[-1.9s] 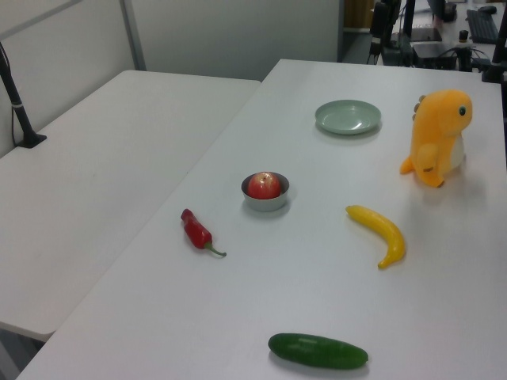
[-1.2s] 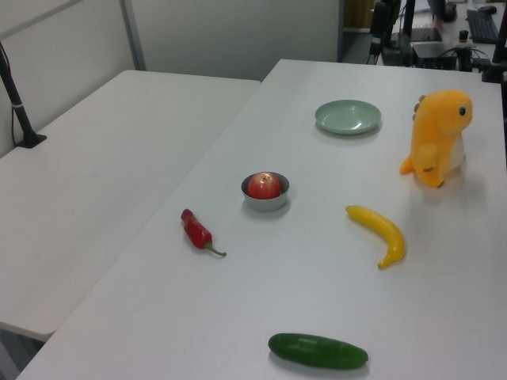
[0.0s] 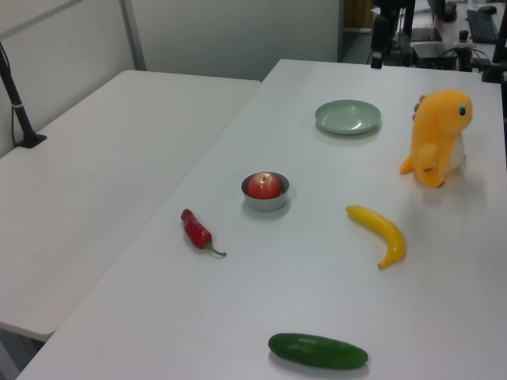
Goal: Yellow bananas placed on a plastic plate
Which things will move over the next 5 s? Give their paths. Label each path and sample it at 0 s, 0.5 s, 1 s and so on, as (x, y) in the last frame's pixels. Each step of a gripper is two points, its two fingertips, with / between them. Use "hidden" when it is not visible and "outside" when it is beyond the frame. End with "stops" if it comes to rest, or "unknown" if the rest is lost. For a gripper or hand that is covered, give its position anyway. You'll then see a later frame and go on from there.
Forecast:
yellow banana: (383, 230) (383, 230) (383, 230) (383, 230) (383, 230) (383, 230) (381, 232) (376, 223) (366, 178) (359, 128) (356, 91)
black robot gripper: (376, 67)/(386, 55) (396, 109)/(403, 93) (402, 160)/(411, 141) (390, 204)/(402, 184) (373, 227)/(390, 207) (370, 237)/(387, 218) (373, 236)/(383, 223) (371, 226)/(378, 215) (362, 180)/(369, 170) (356, 132)/(363, 122) (355, 95)/(362, 87)

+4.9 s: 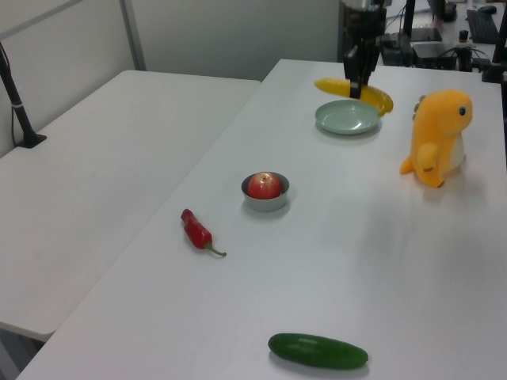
yellow banana: (356, 93) (355, 76) (353, 75) (349, 84) (347, 104) (347, 111) stops
black robot gripper: (355, 97)/(362, 89) (353, 81)/(360, 73) (352, 79)/(357, 71) (346, 86)/(351, 79) (344, 106)/(349, 99) (343, 113)/(349, 105) (341, 111)/(350, 98) (343, 80)/(358, 69) (365, 41)/(387, 35) (385, 28)/(405, 24) (389, 45)/(405, 36)

